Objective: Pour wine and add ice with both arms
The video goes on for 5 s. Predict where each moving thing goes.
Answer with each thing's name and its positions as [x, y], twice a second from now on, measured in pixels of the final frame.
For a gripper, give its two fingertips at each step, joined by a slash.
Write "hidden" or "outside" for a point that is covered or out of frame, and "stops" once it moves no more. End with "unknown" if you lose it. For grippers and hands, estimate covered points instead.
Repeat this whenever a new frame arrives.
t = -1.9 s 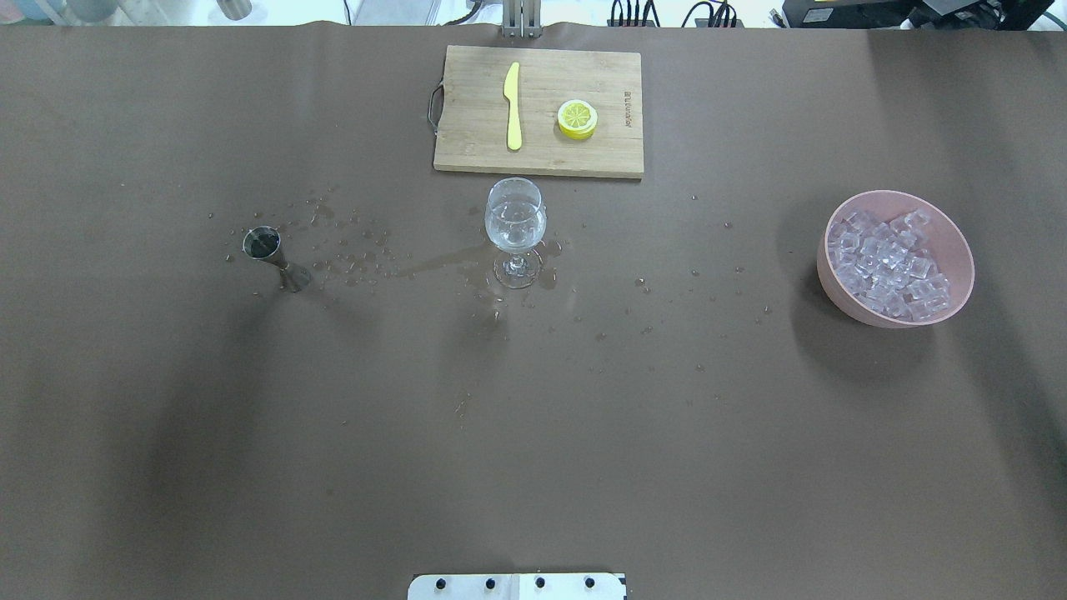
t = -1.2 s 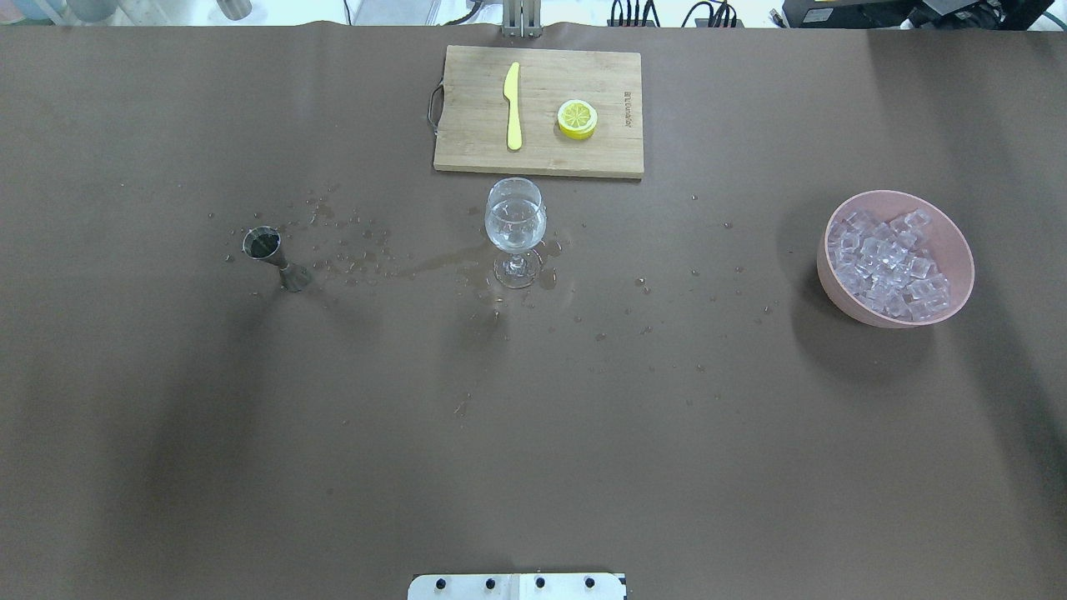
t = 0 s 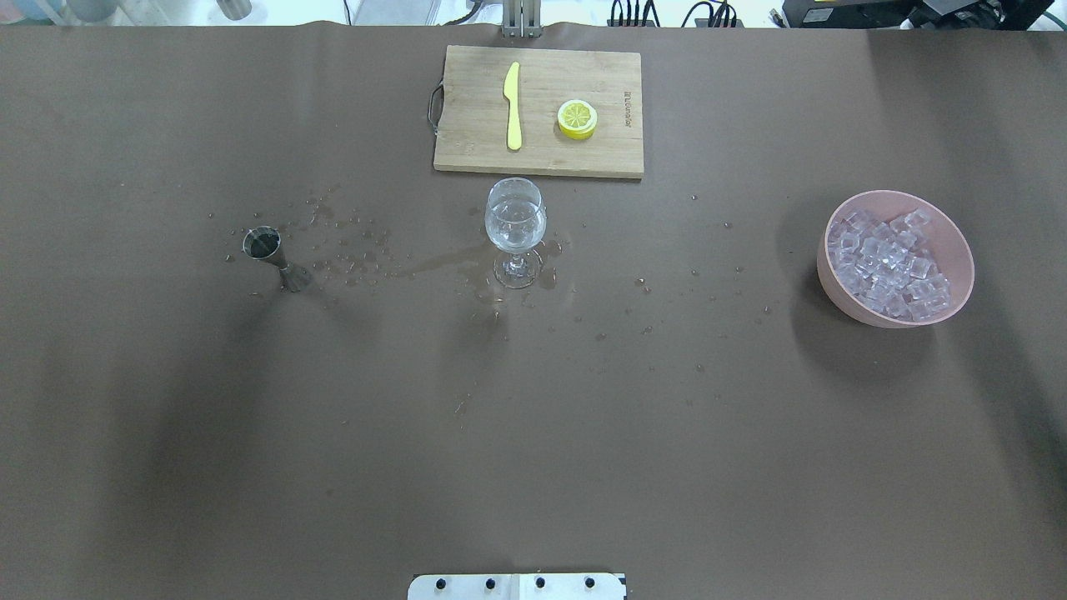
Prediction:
robot's left gripper: outside outside outside outside outside [39, 196]/[116, 176] [141, 248]/[218, 227] [226, 313]/[301, 287] [238, 336]/[306, 304] [250, 334]/[314, 303] [246, 316]/[311, 290]

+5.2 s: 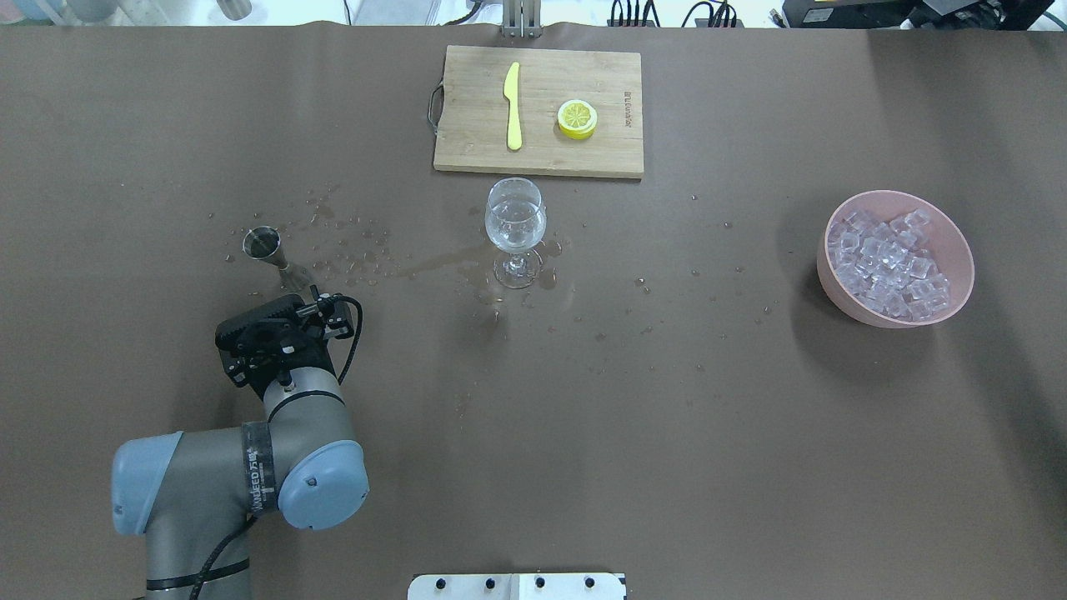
steel jigger: [277, 260] [277, 260] [277, 260] [277, 260] [278, 259] [284, 250] [294, 220] [329, 193] [392, 185] [432, 197] [459, 199]
robot's left gripper: [245, 313]/[310, 288] [245, 309]/[308, 285] [248, 287]/[308, 262] [244, 267]/[302, 244] [256, 260]/[292, 246] [283, 248]/[301, 241] [284, 221]/[304, 215] [325, 191]/[347, 186] [394, 180]/[417, 176] [428, 197]/[453, 196] [458, 198]/[484, 199]

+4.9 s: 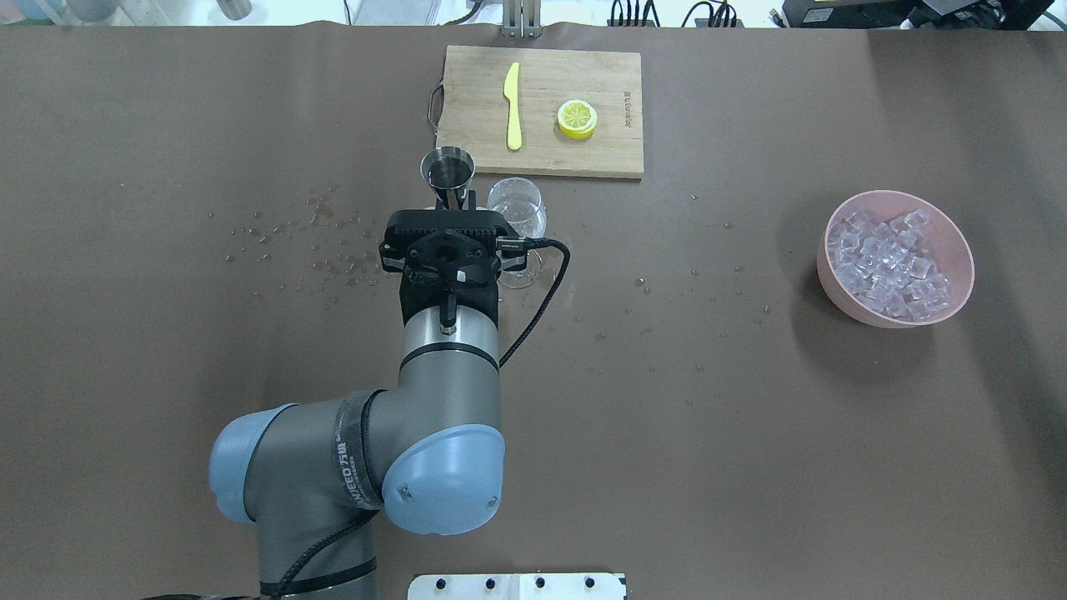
steel jigger: [453, 197] [475, 206] [478, 219] [468, 219] [456, 215] [446, 208] [445, 203] [450, 199] [446, 192] [443, 174] [443, 161]
robot's left gripper: [453, 196]/[479, 196] [465, 214]/[490, 217] [465, 237]/[489, 241] [459, 230]/[483, 235] [434, 224]/[457, 231] [423, 217]/[445, 227] [414, 216]/[436, 228] [422, 212]/[443, 225] [410, 209]/[430, 223] [400, 187]/[419, 203] [405, 161]/[423, 178]

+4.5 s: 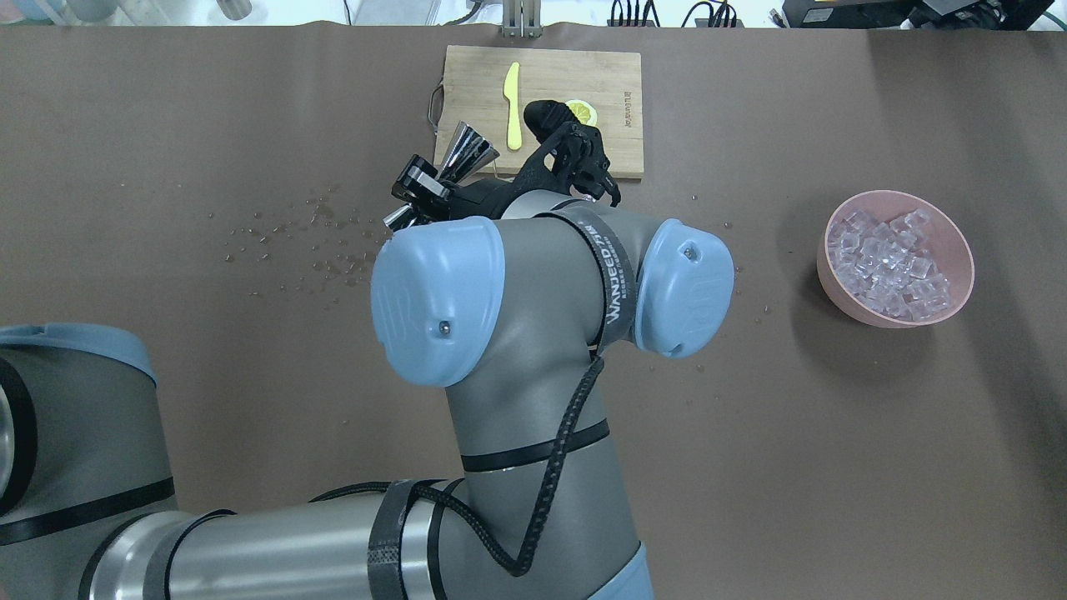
steel jigger: [443, 175] [443, 162] [442, 149] [442, 140] [450, 136] [465, 124] [438, 61] [383, 34] hidden hidden hidden
robot's left gripper: [400, 189]/[419, 205] [405, 162]/[423, 179] [398, 145]/[414, 164] [393, 139]/[410, 159] [398, 138]/[415, 158] [422, 135]/[440, 153] [394, 87]/[417, 106] [295, 69]/[324, 84] [235, 93]/[264, 102] [208, 115]/[236, 119] [180, 115]/[206, 113]

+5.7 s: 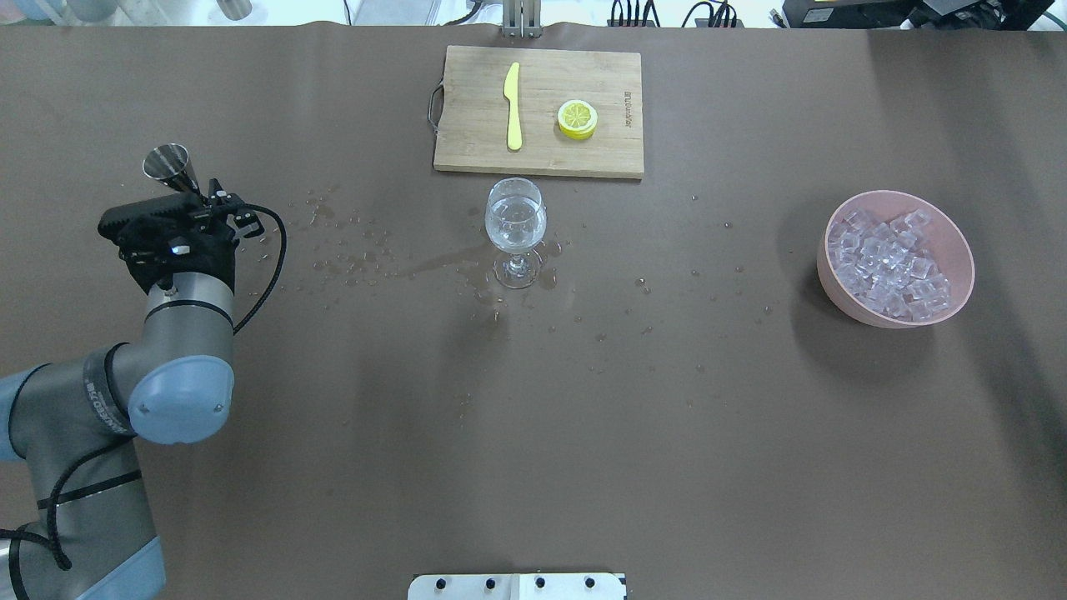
steel jigger: [187, 187] [210, 234] [226, 261] [249, 274] [276, 280] [285, 284] [286, 288] stops
robot's left gripper: [192, 188]/[214, 183] [211, 232]/[233, 228] [222, 254]/[243, 250] [258, 272]/[278, 268] [280, 276]/[299, 272] [286, 280]/[305, 276] [284, 283]/[303, 278] [268, 291]/[319, 279] [262, 293]/[323, 277] [260, 306]/[323, 291] [257, 344]/[323, 333]

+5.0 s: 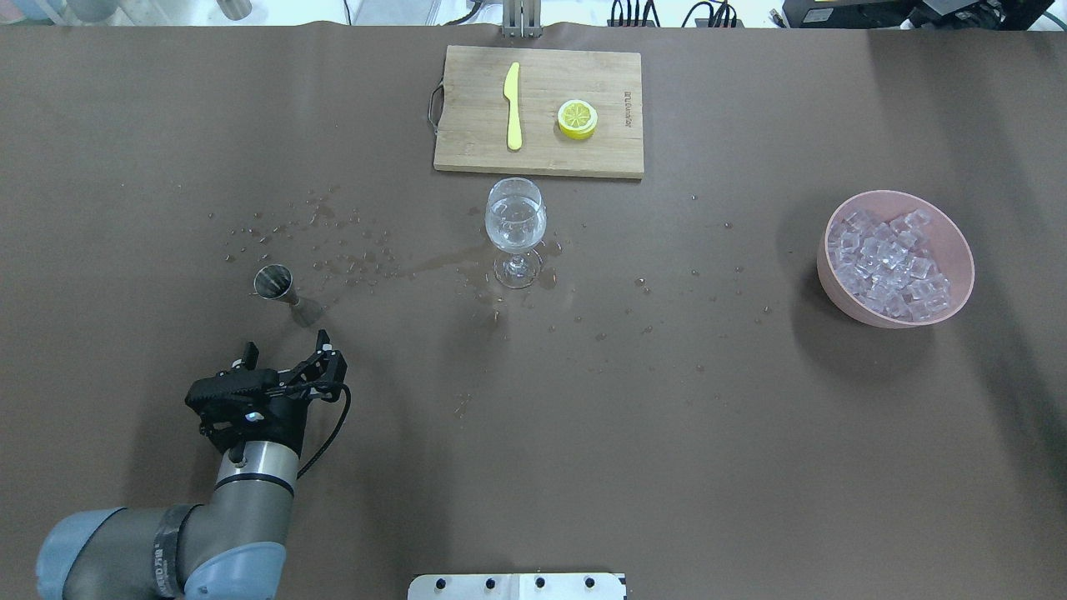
robot's left gripper: [256, 345]/[322, 334] [232, 368]/[305, 357] [192, 344]/[279, 336] [159, 239]/[248, 240] [52, 126]/[143, 142] [18, 86]/[109, 102] stops
robot's right gripper: outside outside outside [1028, 219]/outside [943, 212]/[1006, 194] [875, 233]/[930, 209] [858, 252]/[909, 227] [852, 270]/[899, 245] [865, 268]/[912, 243] [873, 269]/[912, 249] [878, 267]/[899, 256]

